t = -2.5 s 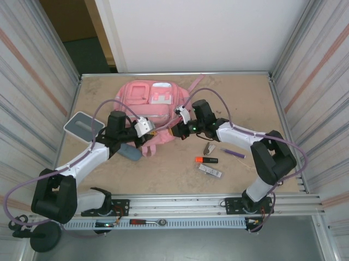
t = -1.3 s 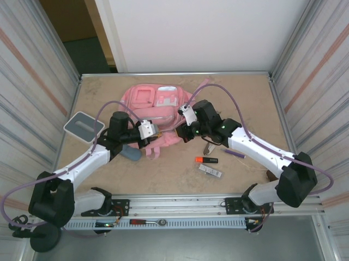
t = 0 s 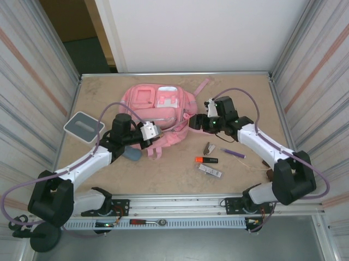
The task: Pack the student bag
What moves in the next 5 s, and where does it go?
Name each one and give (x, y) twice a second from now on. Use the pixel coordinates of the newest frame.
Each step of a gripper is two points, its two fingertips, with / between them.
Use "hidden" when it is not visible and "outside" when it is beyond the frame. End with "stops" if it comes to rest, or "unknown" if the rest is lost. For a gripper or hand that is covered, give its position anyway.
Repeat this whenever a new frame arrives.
robot's left gripper: (162, 132)/(162, 133) (164, 135)/(164, 135) (167, 137)/(167, 138) (166, 124)/(169, 135) (167, 127)/(170, 139) (166, 127)/(166, 128) (162, 119)/(162, 120) stops
robot's right gripper: (189, 123)/(197, 125) (178, 120)/(187, 123) (178, 123)/(184, 126) (186, 131)/(186, 131) (186, 132)/(186, 132) (186, 134)/(191, 133) (176, 142)/(183, 137) (178, 147)/(183, 143) (177, 146)/(179, 144) (187, 141)/(187, 141) (197, 135)/(197, 135)

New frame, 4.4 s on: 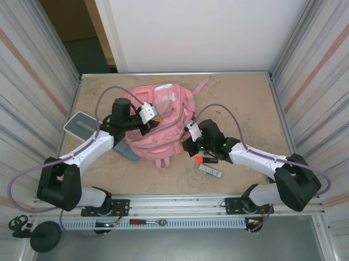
pink backpack: (159, 121) (160, 121) (159, 121) (157, 119) (157, 118) (155, 117) (155, 117) (155, 117) (163, 116) (170, 114) (174, 114)
robot's left gripper: (161, 118)/(161, 119) (162, 120)/(162, 121) (161, 116)/(165, 128) (167, 137)/(170, 150) (163, 139)/(163, 139) (156, 139)/(157, 139) (157, 140)/(157, 140) (157, 140)/(157, 141) (159, 129)/(161, 131) (132, 106)/(142, 111) (146, 123)/(158, 125)
robot's right gripper: (182, 143)/(182, 143) (196, 136)/(196, 136) (192, 136)/(192, 136) (188, 137)/(188, 137) (189, 137)/(189, 137) (197, 128)/(197, 128) (198, 122)/(205, 122) (190, 108)/(194, 110) (216, 115)/(216, 115) (197, 134)/(201, 135) (197, 121)/(204, 122)

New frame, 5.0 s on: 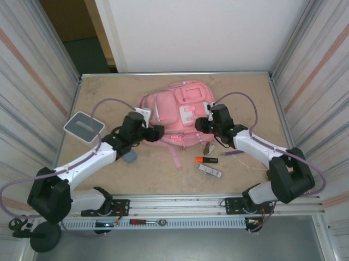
robot's left gripper: (149, 126)/(162, 128) (179, 137)/(187, 139) (183, 138)/(189, 139) (182, 137)/(189, 137) (182, 136)/(190, 136) (184, 136)/(186, 135) (184, 136)/(184, 136) (178, 136)/(179, 136) (167, 137)/(168, 138) (172, 138)/(172, 138) (171, 138)/(172, 138)
robot's right gripper: (197, 122)/(204, 123) (199, 133)/(202, 133) (199, 135)/(202, 135) (199, 135)/(202, 136) (199, 136)/(202, 136) (201, 136)/(204, 137) (203, 137)/(206, 138) (207, 136)/(210, 138) (211, 134)/(215, 136) (195, 131)/(203, 135) (197, 126)/(197, 126)

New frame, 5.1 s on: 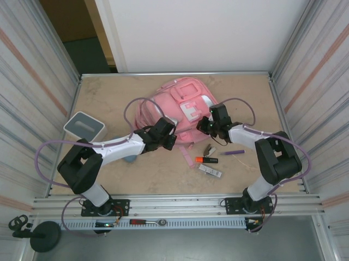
pink backpack: (177, 111) (182, 110) (184, 110) (185, 112) (187, 113) (190, 114) (191, 115) (189, 114) (183, 113) (180, 112) (179, 111)
robot's left gripper: (170, 138)/(171, 138) (169, 134)/(170, 134) (180, 136)/(181, 136) (181, 138)/(182, 138) (172, 135)/(172, 135) (166, 132)/(166, 132) (167, 129)/(167, 129) (157, 122)/(157, 122) (147, 119)/(147, 119) (161, 127)/(162, 127) (162, 127)/(162, 127)
robot's right gripper: (199, 125)/(199, 125) (207, 115)/(207, 115) (195, 127)/(202, 130) (189, 127)/(193, 130) (203, 126)/(204, 126) (194, 122)/(202, 119) (179, 135)/(185, 128) (189, 125)/(189, 125) (185, 121)/(185, 121) (193, 124)/(201, 119) (172, 126)/(177, 119)

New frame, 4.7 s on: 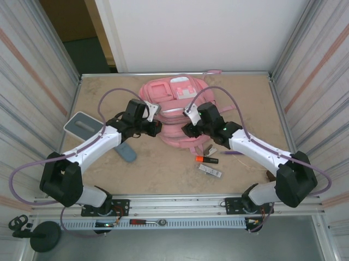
small stapler: (210, 151) (210, 151) (217, 149) (221, 149) (221, 148) (221, 148) (221, 148) (221, 148) (221, 148) (221, 148) hidden
robot's left gripper: (162, 127)/(162, 127) (161, 126)/(161, 126) (143, 116)/(143, 116) (145, 120)/(151, 121) (160, 122)/(165, 127) (166, 121)/(168, 124) (160, 117)/(161, 117) (143, 108)/(150, 110) (161, 102)/(169, 115) (174, 100)/(175, 103) (170, 98)/(171, 99)
robot's right gripper: (184, 126)/(192, 119) (175, 122)/(175, 121) (186, 123)/(186, 123) (187, 120)/(187, 119) (186, 119)/(186, 119) (186, 119)/(186, 119) (187, 118)/(187, 118) (186, 115)/(186, 115) (182, 108)/(182, 108) (184, 106)/(187, 103) (202, 142)/(216, 138)

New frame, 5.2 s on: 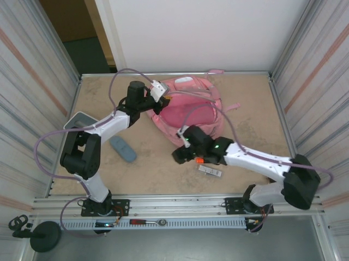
blue-grey glasses case: (123, 149) (123, 149) (123, 149) (125, 149) (124, 148) (123, 147) (125, 144) (131, 145) (151, 143) (177, 127) (184, 112)
robot's left gripper: (169, 97)/(170, 98) (170, 95)/(171, 96) (170, 95)/(171, 96) (170, 95)/(171, 96) (170, 96)/(171, 97) (170, 96)/(171, 97) (170, 96)/(171, 97) (170, 96)/(171, 97) (170, 96)/(171, 97) (169, 95)/(170, 96) (168, 88)/(169, 88)
robot's right gripper: (176, 153)/(189, 144) (135, 156)/(149, 145) (129, 155)/(144, 144) (121, 159)/(135, 148) (123, 159)/(137, 148) (122, 155)/(139, 146) (125, 150)/(139, 144) (131, 151)/(141, 145) (156, 154)/(166, 148) (179, 134)/(190, 131) (184, 118)/(194, 117)

